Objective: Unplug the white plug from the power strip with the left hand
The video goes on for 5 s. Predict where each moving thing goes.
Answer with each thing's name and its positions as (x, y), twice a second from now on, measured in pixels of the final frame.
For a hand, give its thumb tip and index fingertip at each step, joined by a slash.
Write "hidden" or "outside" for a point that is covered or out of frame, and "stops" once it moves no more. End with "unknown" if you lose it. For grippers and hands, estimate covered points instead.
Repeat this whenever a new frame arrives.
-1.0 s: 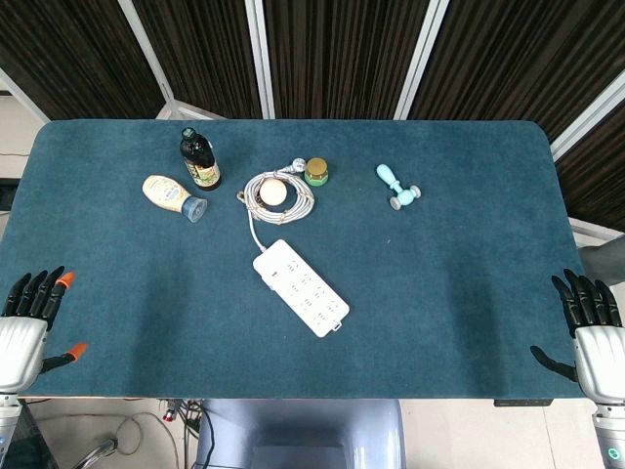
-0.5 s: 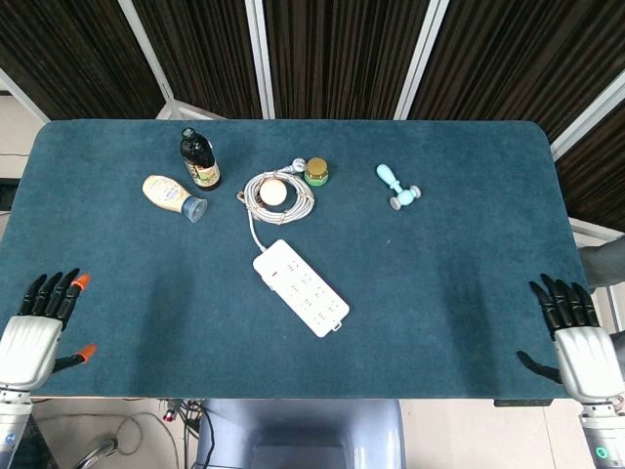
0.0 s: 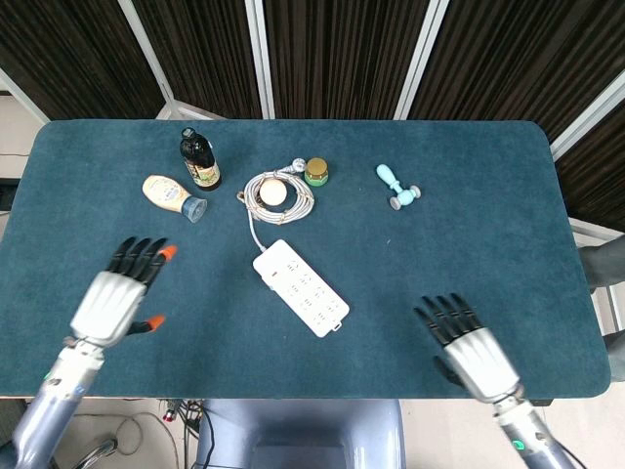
left robot hand: (162, 318)/(175, 248) (235, 302)/(261, 236) (265, 306)/(296, 245) (274, 306)/(308, 254) (274, 301)/(306, 256) (267, 295)/(299, 255) (266, 292)/(293, 259) (268, 292)/(290, 263) stops
right robot hand: (436, 358)/(415, 310) (363, 371)/(334, 335) (344, 365)/(315, 329) (338, 361)/(311, 325) (339, 360)/(312, 324) (341, 359)/(315, 322) stops

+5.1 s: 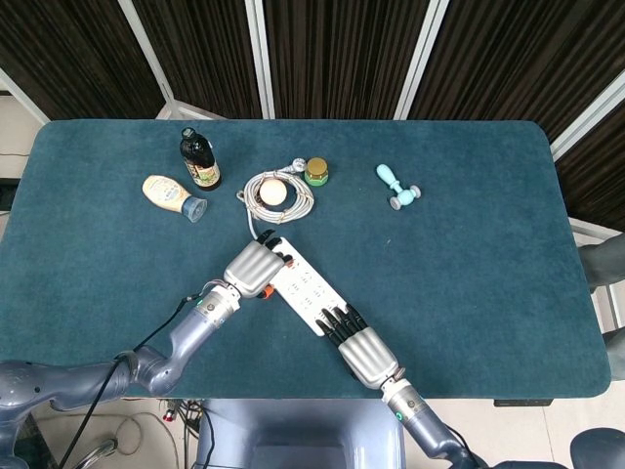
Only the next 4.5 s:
white plug: (276, 275) (278, 274) (280, 273) (282, 275) (286, 274) (291, 272) (278, 259) (229, 262) (202, 280) (200, 298)
left robot hand: (271, 288)/(290, 264) (273, 286)/(292, 262) (275, 287)/(294, 262) (277, 288)/(296, 263) (281, 287)/(302, 262) (287, 282)/(310, 257) (274, 271)/(296, 241) (223, 278)/(240, 243) (184, 289)/(196, 241) (166, 297)/(174, 241)
right robot hand: (343, 359)/(317, 321) (343, 359)/(317, 321) (342, 360)/(318, 322) (341, 362)/(317, 324) (339, 364)/(316, 326) (336, 367)/(311, 330) (339, 360)/(313, 322) (385, 325)/(365, 279) (437, 321)/(425, 271) (466, 327)/(461, 273)

